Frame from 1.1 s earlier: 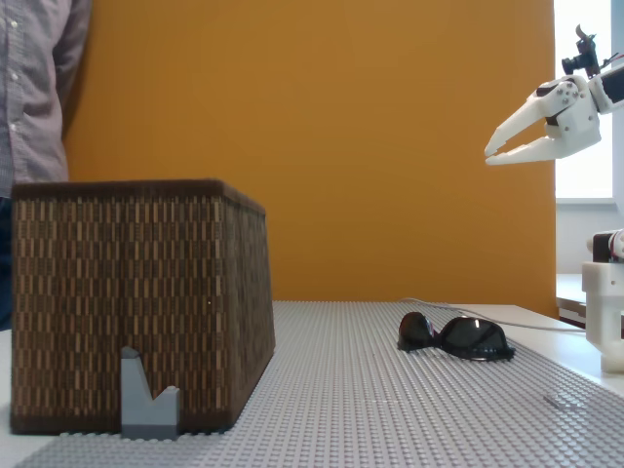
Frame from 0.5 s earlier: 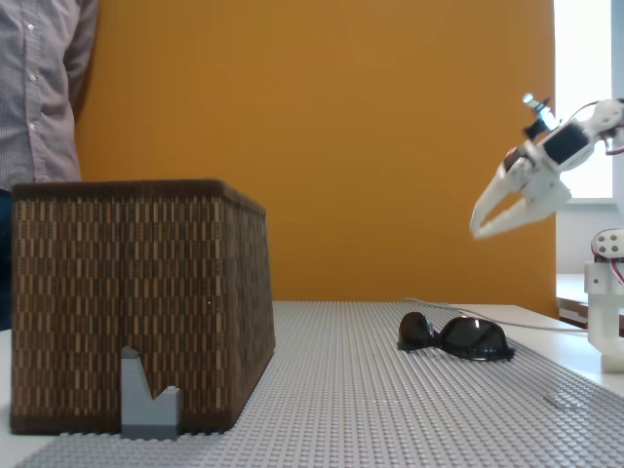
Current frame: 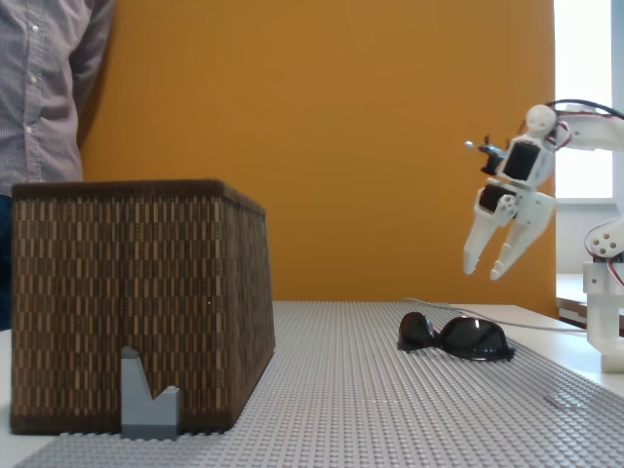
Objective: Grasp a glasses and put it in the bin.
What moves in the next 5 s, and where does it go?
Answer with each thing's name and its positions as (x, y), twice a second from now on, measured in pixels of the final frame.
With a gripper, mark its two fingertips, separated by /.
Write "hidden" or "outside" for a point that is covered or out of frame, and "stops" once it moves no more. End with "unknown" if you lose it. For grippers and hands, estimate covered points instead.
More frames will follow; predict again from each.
black sunglasses: (455, 337) (455, 337) (455, 337) (462, 337) (471, 335) (475, 328) (419, 307) (357, 252) (296, 197) (259, 164) hidden
gripper: (488, 280)/(468, 274) (495, 300)/(459, 300) (482, 313)/(448, 313) (477, 321)/(477, 321) (479, 330)/(466, 331) (476, 335)/(476, 335) (392, 280)/(392, 280) (349, 122)/(349, 122) (318, 84)/(318, 84) (274, 135)/(274, 134) (282, 129)/(277, 93)

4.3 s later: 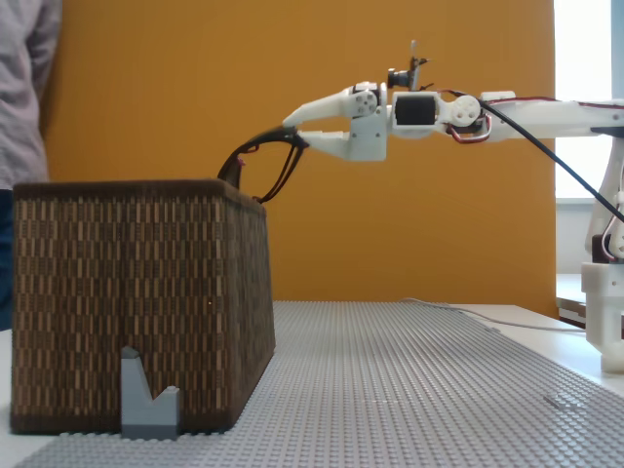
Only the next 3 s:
gripper: (283, 125)/(283, 125) (269, 138)/(266, 103) (382, 160)/(365, 127) (462, 213)/(449, 199) (477, 215)/(459, 194) (478, 212)/(468, 201) (475, 211)/(460, 192)

